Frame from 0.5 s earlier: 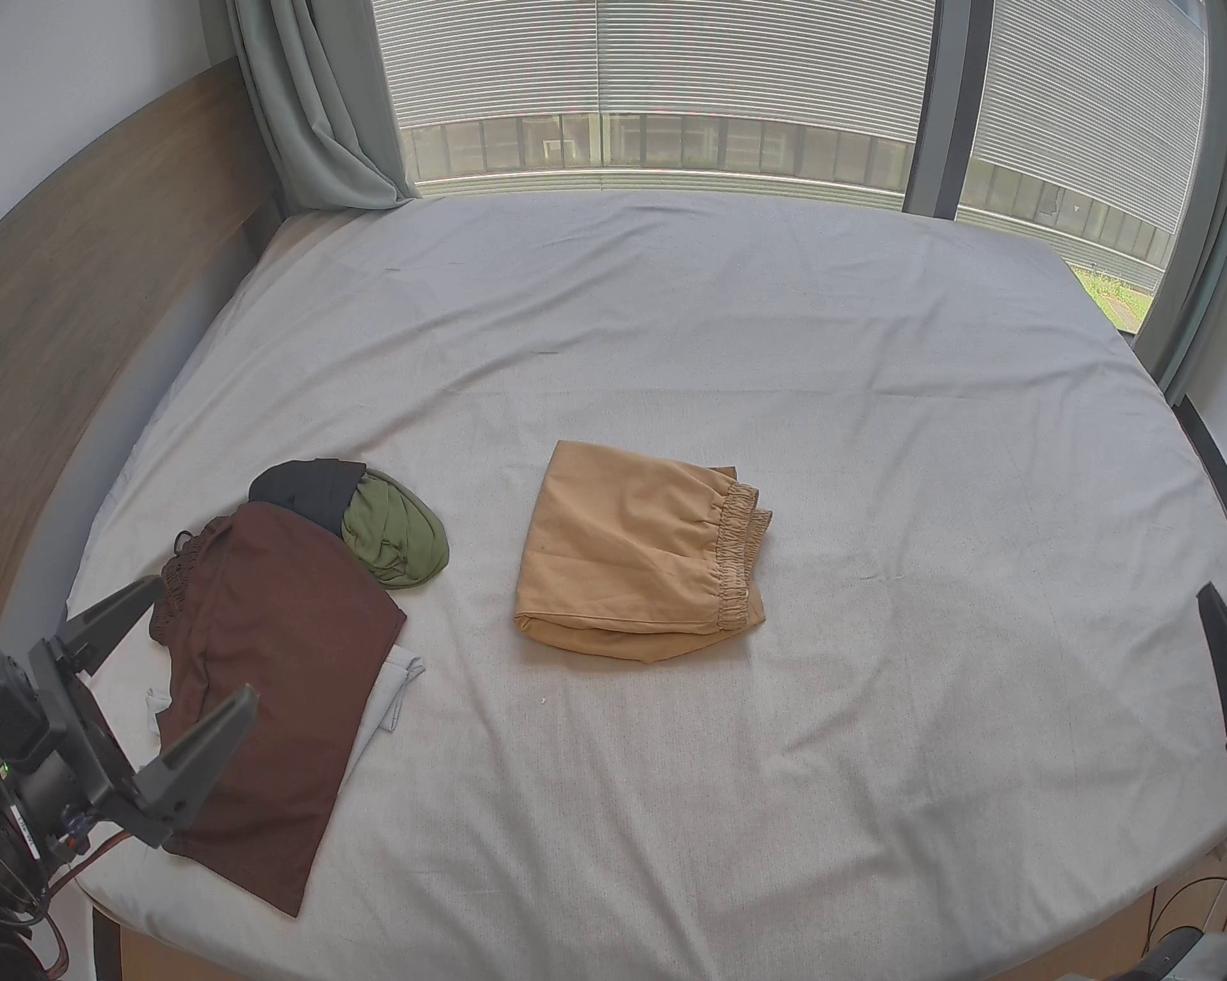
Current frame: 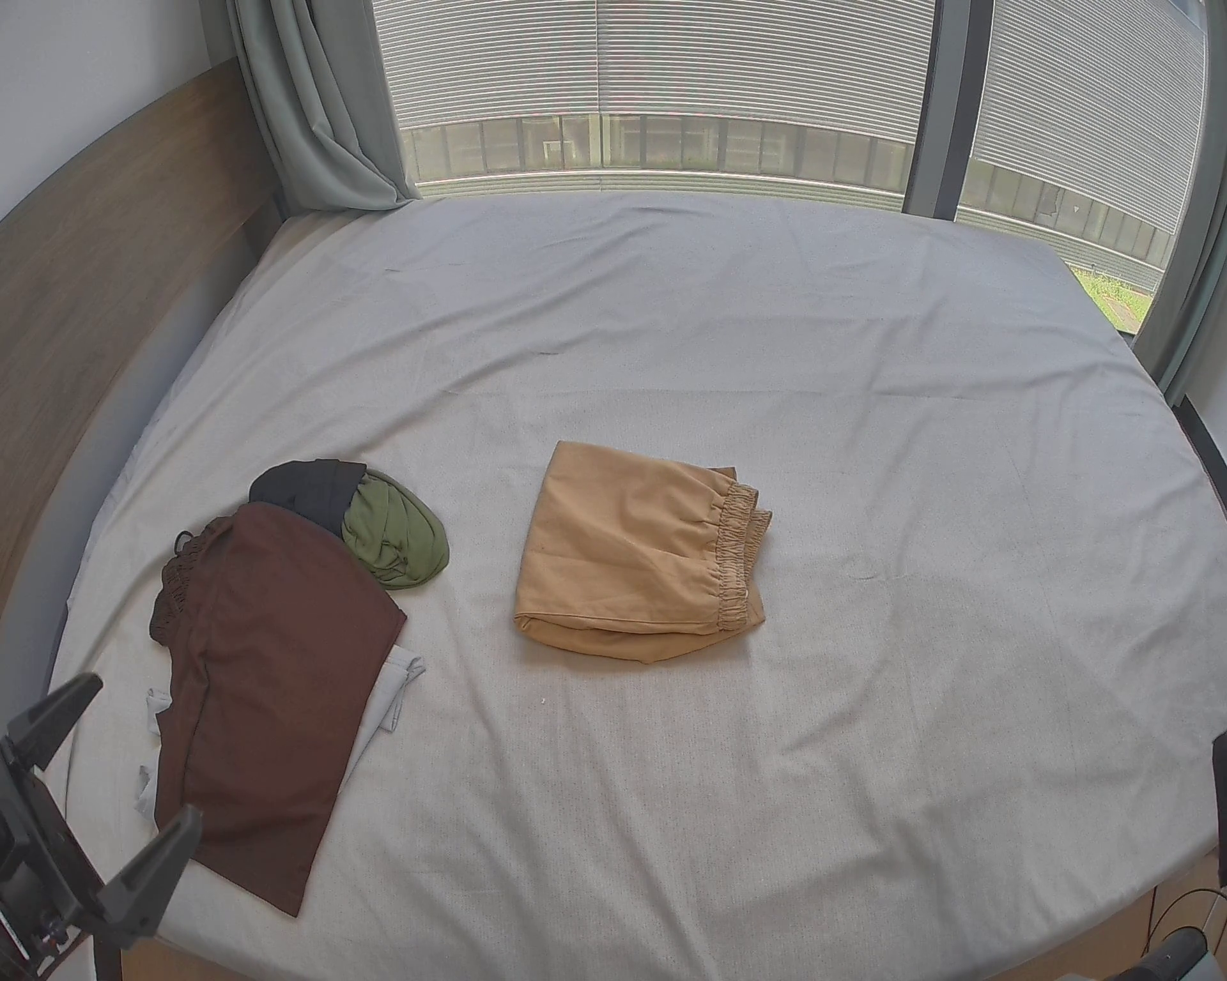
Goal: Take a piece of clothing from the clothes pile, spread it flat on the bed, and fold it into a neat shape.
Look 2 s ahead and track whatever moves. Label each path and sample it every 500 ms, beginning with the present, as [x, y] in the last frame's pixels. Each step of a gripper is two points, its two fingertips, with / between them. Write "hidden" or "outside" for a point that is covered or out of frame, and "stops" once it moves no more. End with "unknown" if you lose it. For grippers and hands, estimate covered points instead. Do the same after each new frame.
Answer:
robot's left gripper: [98, 681]/[188, 806] [79, 796]/[178, 909] [58, 816]/[150, 877] [53, 822]/[140, 869] [53, 822]/[140, 869]
robot's right gripper: [1223, 732]/outside [1173, 810]/outside [1177, 800]/outside [1154, 823]/[1218, 777] [1154, 823]/[1218, 777]

